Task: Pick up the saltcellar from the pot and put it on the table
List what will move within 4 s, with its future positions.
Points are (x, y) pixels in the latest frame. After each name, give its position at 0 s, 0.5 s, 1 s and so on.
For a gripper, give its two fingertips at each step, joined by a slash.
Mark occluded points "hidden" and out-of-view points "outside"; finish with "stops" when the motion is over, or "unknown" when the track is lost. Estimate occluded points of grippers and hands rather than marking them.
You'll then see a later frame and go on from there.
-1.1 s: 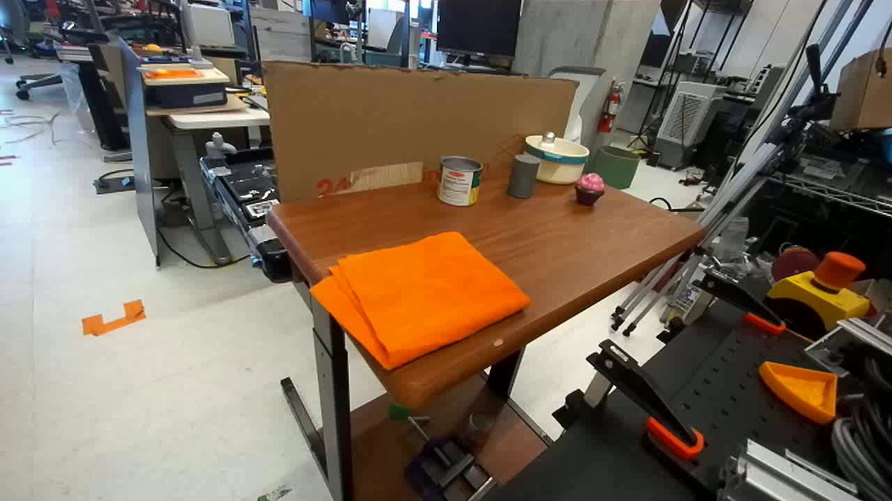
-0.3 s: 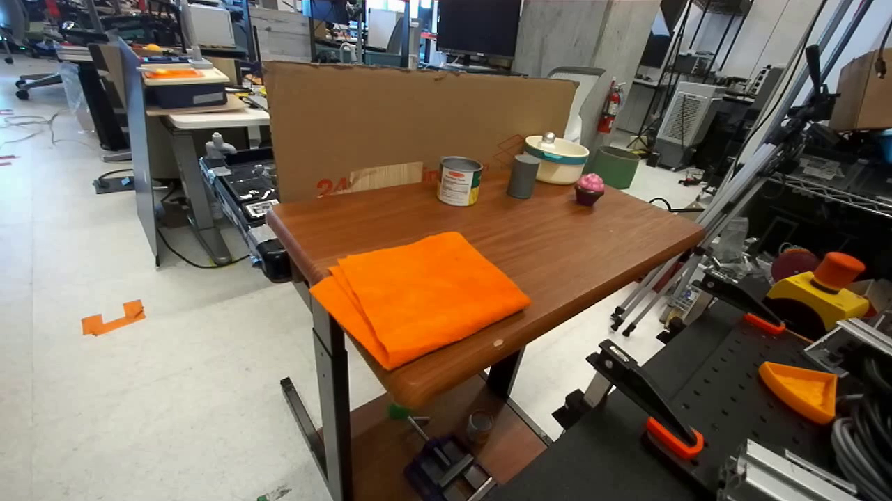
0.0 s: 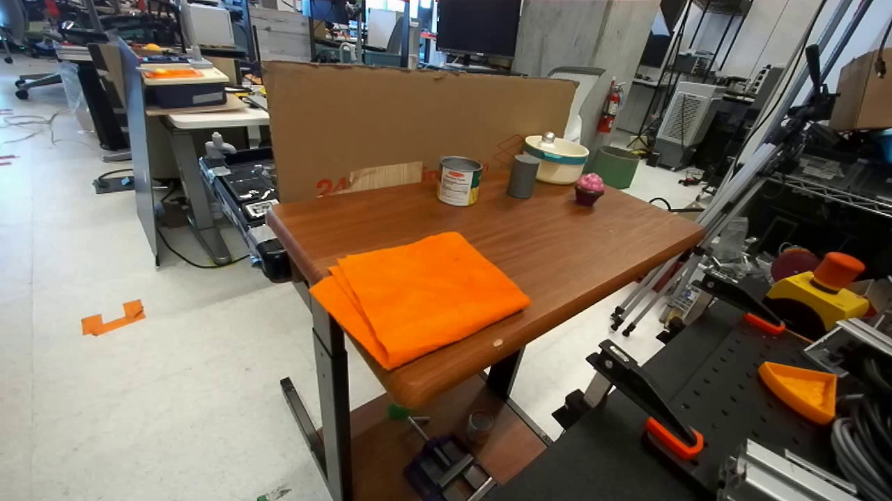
gripper: outside outside (636, 35)/(599, 20) (608, 76)/(572, 66) (587, 106)/(551, 99) (578, 129)/(541, 124) (569, 138)/(539, 134) (559, 140)/(547, 139) (568, 116)/(556, 115)

